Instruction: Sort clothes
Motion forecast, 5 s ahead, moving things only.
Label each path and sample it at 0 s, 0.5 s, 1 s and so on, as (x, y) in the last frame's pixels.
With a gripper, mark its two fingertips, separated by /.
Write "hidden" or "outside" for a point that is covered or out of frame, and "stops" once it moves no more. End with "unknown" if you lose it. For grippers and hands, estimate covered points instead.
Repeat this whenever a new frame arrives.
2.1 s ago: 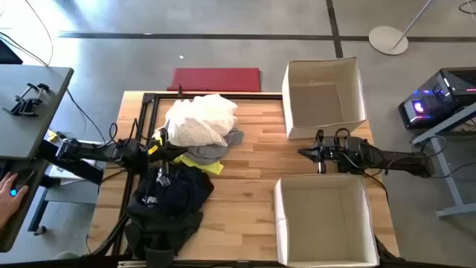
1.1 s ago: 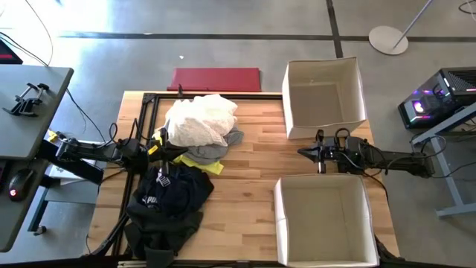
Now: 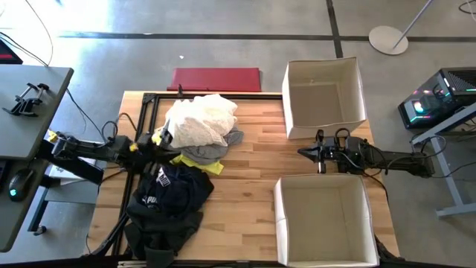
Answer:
white garment: (201, 121) (201, 121) (202, 121) (207, 121) (215, 112) (227, 109) (238, 106) (247, 103) (245, 103) (244, 105) (237, 119)
grey garment: (202, 140) (202, 140) (202, 140) (200, 139) (195, 137) stops
robot's left gripper: (182, 153)/(182, 153) (207, 125)/(208, 126) (206, 113)/(208, 126) (207, 125)/(207, 128) (233, 78)/(234, 78) (264, 36)/(264, 37) (265, 40)/(265, 40) (247, 63)/(247, 64) (247, 69)/(247, 70) (248, 67)/(248, 67) (254, 70)/(254, 71)
robot's right gripper: (298, 151)/(298, 151) (298, 151)/(298, 151) (298, 151)/(298, 151) (298, 151)/(298, 151) (298, 151)/(298, 151) (298, 151)/(298, 151) (298, 151)/(298, 151) (300, 147)/(300, 147) (313, 147)/(313, 147) (266, 122)/(270, 108) (235, 147)/(227, 123)

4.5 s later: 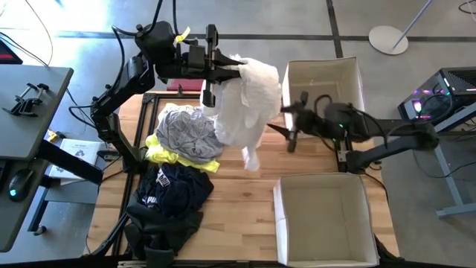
white garment: (244, 105) (237, 119) (243, 127) (285, 107) (334, 71) (351, 46) (324, 90) (319, 105) stops
robot's left gripper: (248, 67)/(248, 67) (254, 70)/(254, 71) (246, 78)/(246, 78) (246, 78)/(246, 86) (242, 68)/(243, 78) (243, 78)/(243, 88) (237, 82)/(238, 92) (225, 93)/(226, 103) (205, 106)/(208, 116) (195, 123)/(199, 130) (192, 128)/(197, 135)
robot's right gripper: (266, 122)/(270, 108) (235, 147)/(227, 123) (240, 136)/(239, 132) (303, 70)/(304, 69) (370, 19)/(370, 19) outside (316, 89)/(316, 89) (320, 99)/(327, 93) (315, 90)/(325, 83) (283, 134)/(284, 122) (281, 157)/(280, 143)

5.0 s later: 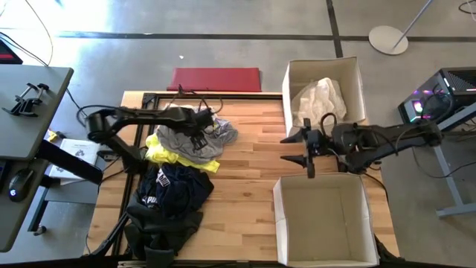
grey garment: (195, 137) (205, 134) (215, 132) (225, 130) (227, 131) (220, 136) (259, 107) (298, 77) (326, 63) (314, 103) (315, 104)
robot's left gripper: (192, 128)/(197, 135) (203, 122)/(203, 122) (221, 111)/(221, 111) (225, 115)/(225, 115) (227, 119)/(227, 119) (235, 127)/(235, 128) (210, 107)/(212, 116) (200, 110)/(203, 119) stops
robot's right gripper: (281, 157)/(280, 143) (264, 160)/(265, 147) (236, 146)/(238, 133) (238, 138)/(242, 121) (236, 133)/(240, 115) (220, 130)/(222, 123) (243, 100)/(244, 99) (333, 16)/(336, 14) (330, 59)/(332, 57) (313, 104)/(314, 103) (317, 110)/(324, 105)

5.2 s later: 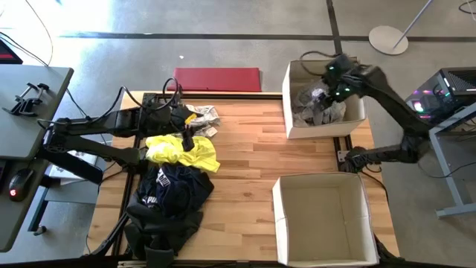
navy garment: (182, 189) (182, 189) (182, 189) (188, 190) (209, 180) (217, 174) (222, 169) (255, 139) (279, 163) (300, 200) (309, 214)
robot's left gripper: (204, 116)/(207, 125) (203, 140)/(204, 149) (183, 179)/(182, 187) (188, 196)/(188, 197) (221, 172)/(221, 172) (237, 153)/(237, 153) (239, 154)/(239, 154) (201, 125)/(202, 127) (191, 131)/(193, 133) stops
robot's right gripper: (320, 102)/(329, 96) (299, 113)/(304, 103) (273, 170)/(269, 156) (270, 175)/(266, 161) (262, 181)/(258, 167) (242, 170)/(242, 155) (223, 163)/(223, 157) (253, 129)/(253, 129) (323, 164)/(323, 164) (313, 216)/(313, 215) (315, 214)/(315, 213)

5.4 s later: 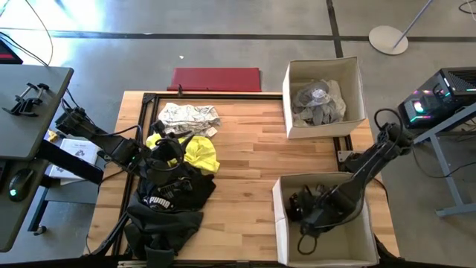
black garment: (186, 189) (186, 189) (186, 189) (186, 189) (186, 189) (192, 191) (209, 169) (218, 159) (223, 162) (252, 135) (319, 90)
robot's left gripper: (192, 131)/(193, 134) (194, 134)/(195, 137) (197, 139)/(198, 142) (188, 142)/(190, 149) (195, 178)/(193, 187) (190, 190)/(189, 191) (217, 162)/(217, 162) (217, 153)/(217, 153) (219, 150)/(219, 150) (199, 135)/(202, 140) (204, 142)/(207, 147)
robot's right gripper: (310, 216)/(311, 213) (331, 222)/(335, 212) (284, 217)/(280, 202) (244, 192)/(243, 178) (234, 196)/(233, 184) (236, 198)/(235, 185) (243, 175)/(245, 164) (223, 158)/(225, 147) (217, 163)/(217, 162) (246, 130)/(246, 130) (336, 65)/(336, 65)

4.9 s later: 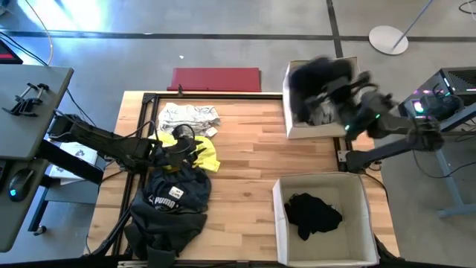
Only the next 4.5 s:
black garment: (316, 88) (328, 98) (324, 106) (324, 106) (324, 106) (325, 105) (327, 105) (327, 105) (327, 104) (326, 91)
robot's right gripper: (324, 68)/(325, 68) (322, 84)/(322, 84) (320, 109)/(320, 109) (318, 109)/(324, 105) (317, 89)/(324, 87) (313, 110)/(320, 108) (314, 99)/(321, 96) (325, 100)/(332, 98) (322, 107)/(325, 106) (332, 79)/(332, 79)

